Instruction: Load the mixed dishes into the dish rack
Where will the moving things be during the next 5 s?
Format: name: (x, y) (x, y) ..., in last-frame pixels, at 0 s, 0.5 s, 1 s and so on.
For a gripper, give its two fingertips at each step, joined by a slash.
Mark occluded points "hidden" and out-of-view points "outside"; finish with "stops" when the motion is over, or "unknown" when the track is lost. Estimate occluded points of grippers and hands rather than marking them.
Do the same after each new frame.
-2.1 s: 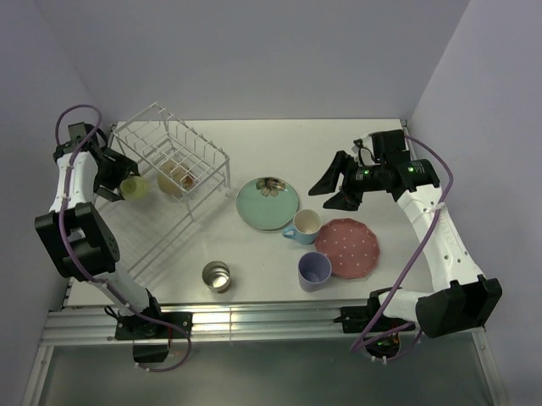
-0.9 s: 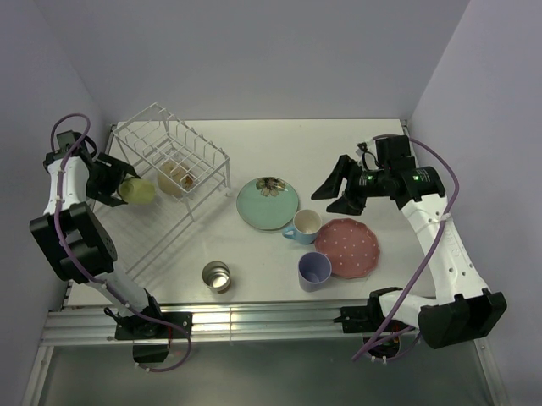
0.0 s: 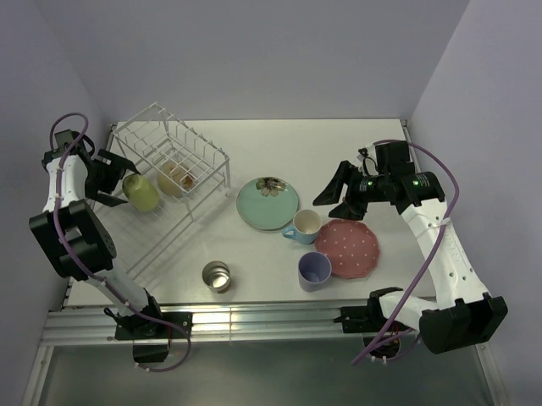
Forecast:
yellow-green mug: (141, 193) (141, 191) (141, 191) (141, 191) (145, 185) (149, 180) stops
light blue mug: (305, 227) (305, 227) (305, 227) (305, 227) (305, 227) (305, 227) (305, 227) (305, 227) (304, 223) (288, 192) (275, 160)
robot's left gripper: (126, 201)/(138, 175) (121, 200)/(129, 173) (116, 197)/(118, 188) (131, 208)/(131, 208) (139, 203)/(139, 203) (154, 199)/(154, 199) (150, 213)/(156, 195) (148, 228)/(156, 205) (141, 221)/(151, 195) (137, 164)/(152, 137) (220, 149)/(238, 138)
robot's right gripper: (314, 202)/(329, 214) (315, 202)/(330, 214) (315, 203)/(330, 214) (315, 203)/(330, 214) (315, 204)/(331, 215) (316, 205)/(331, 216) (317, 231)/(337, 237) (314, 226)/(335, 230) (311, 226)/(321, 228) (306, 199)/(307, 200) (274, 166)/(275, 167)

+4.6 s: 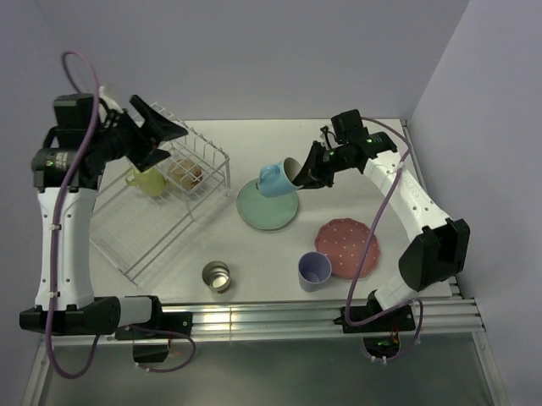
light blue mug: (280, 178) (273, 153) (264, 148) (259, 151) (257, 151) (248, 146) (199, 134) (119, 145) (117, 193) (137, 209) (153, 208)
robot's left gripper: (169, 153)/(185, 130) (223, 141)/(242, 137) (237, 136)/(248, 146) (245, 147)/(253, 159) (249, 148)/(257, 158) (250, 148)/(258, 158) (187, 119)/(195, 113) (109, 161)/(118, 134) (103, 205)/(113, 176) (129, 223)/(139, 197) (143, 218)/(154, 194)
robot's right gripper: (292, 186)/(293, 187) (273, 159)/(273, 161) (265, 164)/(264, 165) (260, 164)/(260, 166) (254, 163)/(254, 164) (255, 148)/(248, 170) (275, 143)/(269, 171) (275, 155)/(290, 175) (287, 182)/(309, 196) (295, 193)/(319, 206) (307, 205)/(333, 215)

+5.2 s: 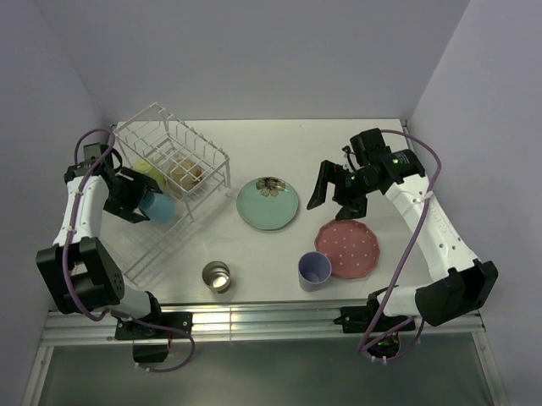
light blue mug: (158, 207) (162, 214) (166, 210) (166, 210) (151, 221) stops
purple tumbler: (314, 271) (314, 271) (314, 271) (314, 271) (314, 271) (317, 273) (292, 219) (254, 192) (223, 172) (206, 166) (197, 169)
robot's left gripper: (149, 217)/(160, 194) (153, 224)/(164, 201) (158, 220)/(169, 197) (159, 221)/(172, 195) (145, 235)/(156, 206) (139, 222)/(150, 192) (135, 222)/(149, 193) (167, 209)/(175, 183) (176, 194)/(173, 170) (177, 184)/(164, 159) (175, 176)/(159, 151)
robot's right gripper: (309, 207)/(336, 217) (316, 223)/(343, 233) (316, 245)/(344, 253) (317, 248)/(346, 254) (316, 251)/(344, 256) (327, 275)/(336, 276) (312, 226)/(312, 226) (273, 193)/(273, 193) (246, 180)/(246, 180) (226, 181)/(226, 181) (216, 184)/(216, 184)

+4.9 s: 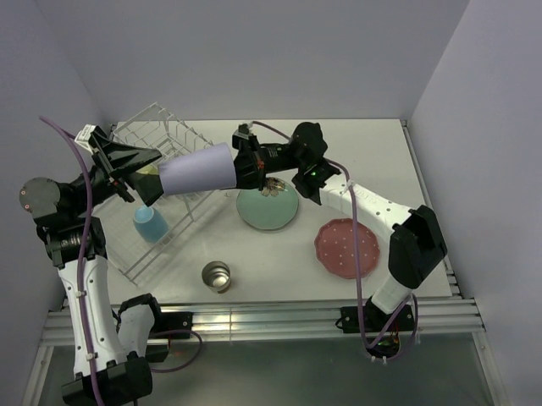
purple tumbler: (198, 170) (190, 164) (189, 161) (146, 120) (49, 112) (77, 176) (108, 203) (119, 201) (124, 197) stops
robot's left gripper: (175, 176)/(160, 152) (175, 177)/(161, 152) (173, 174)/(164, 156) (150, 144)/(139, 128) (21, 121)/(10, 97) (59, 186)/(68, 164) (90, 209)/(102, 190) (105, 202)/(117, 185) (105, 199)/(123, 175) (106, 204)/(121, 176) (133, 205)/(143, 173)
robot's right gripper: (217, 185)/(217, 185) (210, 178)/(210, 178) (208, 175)/(209, 178) (248, 150)/(257, 175) (281, 179)/(299, 195) (294, 197)/(314, 211) (298, 203)/(318, 214) (291, 208)/(314, 216) (263, 235)/(290, 231) (240, 257)/(265, 246) (227, 265)/(247, 257)

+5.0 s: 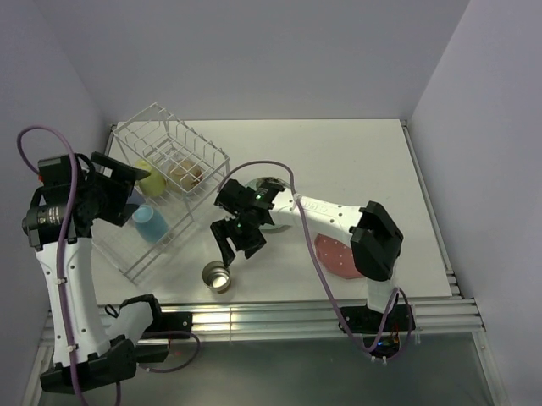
cream and brown steel cup: (217, 277) (221, 277) (239, 261) (252, 233) (260, 212) (257, 200) (257, 196) (257, 196) (262, 194) (263, 191) (252, 165)
robot's left gripper: (137, 204)/(148, 173) (189, 176)/(207, 149) (202, 196)/(219, 179) (227, 186)/(245, 192) (242, 189)/(253, 204) (250, 199)/(263, 215) (255, 191)/(270, 205) (260, 187)/(272, 198) (254, 188)/(268, 200) (258, 187)/(269, 194) (241, 160)/(254, 162)
robot's right gripper: (226, 266)/(246, 257) (230, 279)/(231, 279) (249, 257)/(250, 257) (252, 227)/(252, 229) (251, 224)/(250, 225) (245, 208)/(244, 210) (245, 209)/(245, 211) (247, 209)/(246, 211) (253, 204)/(252, 206) (253, 203)/(253, 205) (263, 177)/(255, 203)

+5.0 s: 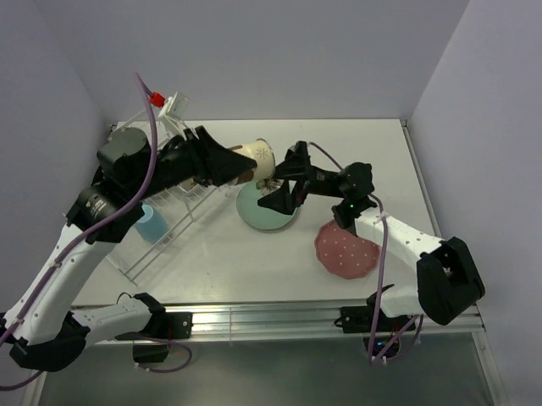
cream and brown steel cup: (251, 162) (146, 114) (82, 179) (104, 215) (116, 222) (123, 226) stops
green flower plate: (268, 203) (268, 203) (268, 203) (268, 203) (268, 203) (268, 203) (268, 203) (269, 203) (271, 202) (273, 202) (291, 209)
robot's left gripper: (239, 157)/(253, 157) (138, 121)/(152, 101) (74, 187)/(82, 161) (97, 225)/(108, 202) (112, 234)/(123, 214) (116, 235)/(129, 215) (114, 242)/(129, 216) (118, 239)/(130, 209) (122, 231)/(133, 198) (127, 198)/(139, 171) (200, 178)/(220, 162)
robot's right gripper: (266, 176)/(258, 202) (269, 198)/(279, 211) (279, 230)/(294, 235) (281, 235)/(297, 238) (283, 240)/(300, 243) (284, 242)/(304, 244) (285, 229)/(307, 238) (276, 210)/(296, 221) (280, 210)/(280, 210) (295, 210)/(295, 210) (317, 216)/(317, 216)

